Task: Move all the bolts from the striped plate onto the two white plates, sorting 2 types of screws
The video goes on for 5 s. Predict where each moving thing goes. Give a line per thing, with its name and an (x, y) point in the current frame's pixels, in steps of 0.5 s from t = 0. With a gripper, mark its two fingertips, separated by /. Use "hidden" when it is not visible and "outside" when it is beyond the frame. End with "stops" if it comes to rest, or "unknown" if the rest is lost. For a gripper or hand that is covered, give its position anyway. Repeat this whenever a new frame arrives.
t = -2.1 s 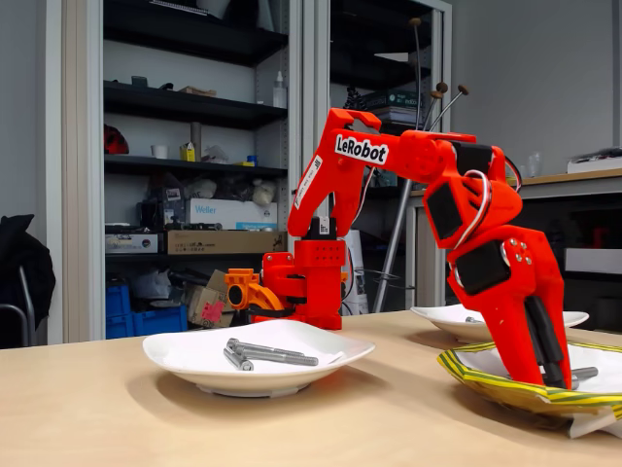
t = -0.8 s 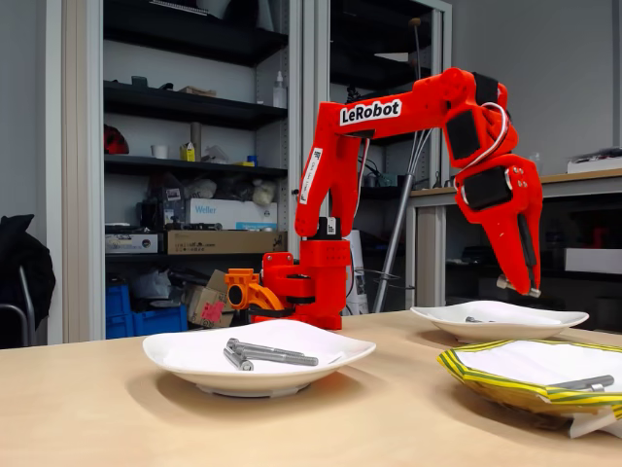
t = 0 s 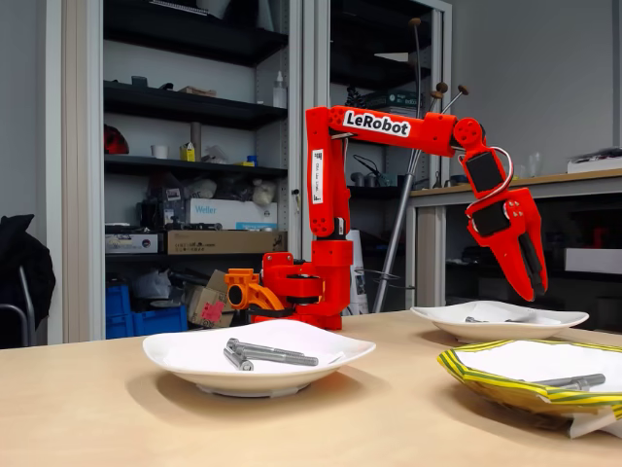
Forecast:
short silver bolt: (516, 320) (503, 323) (503, 323) (503, 323) (503, 323) (503, 323) (503, 323) (503, 323) (503, 323) hidden hidden
long silver bolt: (562, 382) (562, 382) (562, 382) (559, 383) (555, 383) (544, 381) (535, 379) (542, 382) stops
gripper: (542, 295)/(536, 298) (573, 287)/(570, 286) (587, 338)/(591, 331) (563, 382)/(563, 380) (544, 395)/(544, 395) (531, 388)/(531, 388) (513, 375)/(513, 375) (472, 315)/(472, 315) (481, 313)/(482, 311) (532, 373)/(533, 373) (505, 406)/(504, 407)

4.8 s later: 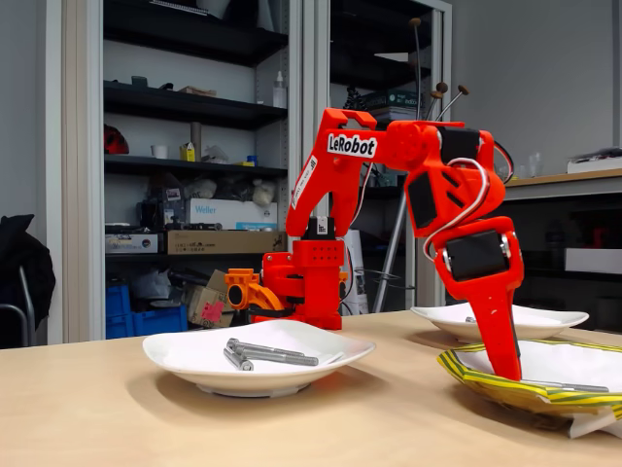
long silver bolt: (548, 384) (539, 387) (508, 319) (368, 297) (268, 344) (254, 359) stops
gripper: (512, 400)/(510, 401) (501, 398)/(501, 398) (479, 334)/(479, 334) (322, 276)/(322, 276) (288, 311)/(276, 309) (504, 309)/(498, 305) (556, 365)/(548, 364) (581, 393)/(570, 393) (588, 393)/(580, 394) (585, 397)/(577, 398) (581, 407)/(577, 408)

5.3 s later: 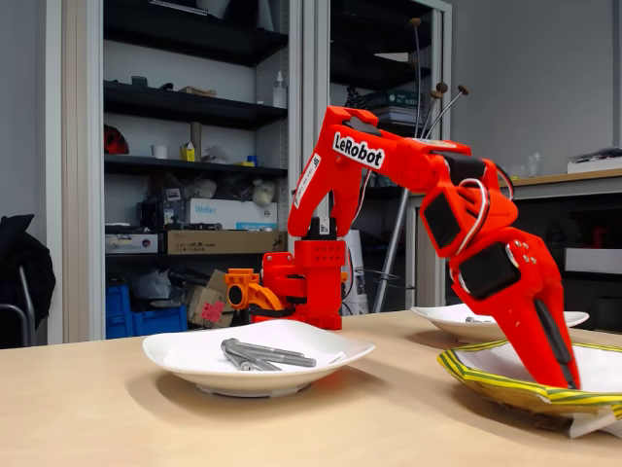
short silver bolt: hidden (533, 293) (538, 272) (504, 312) (495, 321) stops
gripper: (572, 402)/(571, 403) (561, 305)/(560, 305) (557, 273)/(556, 274) (523, 287)/(520, 289) (545, 276)/(545, 276) (516, 246)/(516, 246) (454, 262)/(454, 262) (411, 322)/(411, 322) (384, 342)/(383, 342) stops

